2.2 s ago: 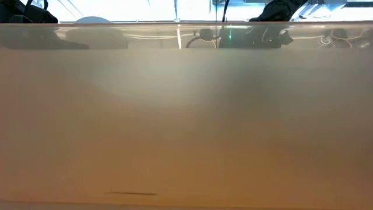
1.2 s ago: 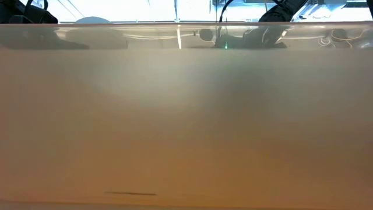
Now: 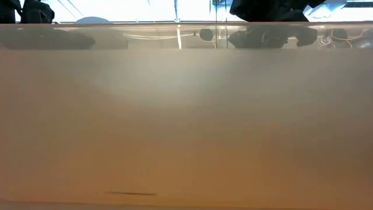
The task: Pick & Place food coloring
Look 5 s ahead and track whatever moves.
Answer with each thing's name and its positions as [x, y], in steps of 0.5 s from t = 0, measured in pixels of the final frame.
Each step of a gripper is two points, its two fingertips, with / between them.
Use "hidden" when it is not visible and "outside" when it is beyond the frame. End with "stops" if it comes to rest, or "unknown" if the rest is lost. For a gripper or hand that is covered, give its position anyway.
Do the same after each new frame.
left gripper: outside outside outside outside [214, 61]/[201, 65] [214, 64]/[203, 67] [214, 65]/[204, 68] [213, 65]/[205, 68] [211, 63]/[203, 65] [214, 28]/[206, 31] [190, 2]/[182, 3]

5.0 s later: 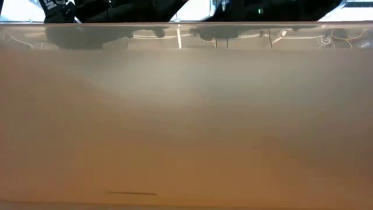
orange food coloring bottle: hidden [188, 4] [188, 3] [189, 3] [190, 3] [191, 4] [198, 6] [212, 11] hidden hidden hidden
left gripper: [190, 2]/[182, 3] [190, 3]/[183, 5] [190, 3]/[183, 4] [190, 3]/[183, 4] [190, 2]/[183, 4] [191, 3]/[184, 5] [191, 4]/[182, 3] [190, 10]/[184, 11] [192, 20]/[194, 34] [192, 21]/[194, 37] [192, 23]/[194, 38]
right gripper: [190, 30]/[203, 36] [188, 8]/[194, 6] [190, 6]/[194, 3] [192, 6]/[196, 2] [194, 5]/[197, 1] [196, 4]/[198, 1] [201, 4]/[205, 3] [214, 4]/[219, 8] outside outside outside

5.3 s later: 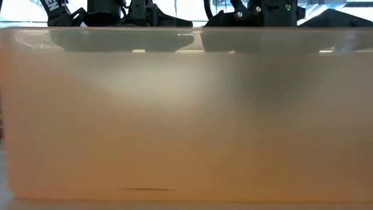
left gripper: [192, 24]/[194, 38] [193, 25]/[194, 39] [193, 27]/[194, 41] [192, 30]/[193, 43] [184, 37]/[189, 46] [169, 51]/[168, 58] [163, 56]/[159, 63] outside outside outside outside
right gripper: outside outside outside outside [279, 28]/[300, 47] [276, 49]/[293, 61] [274, 53]/[291, 64] stops

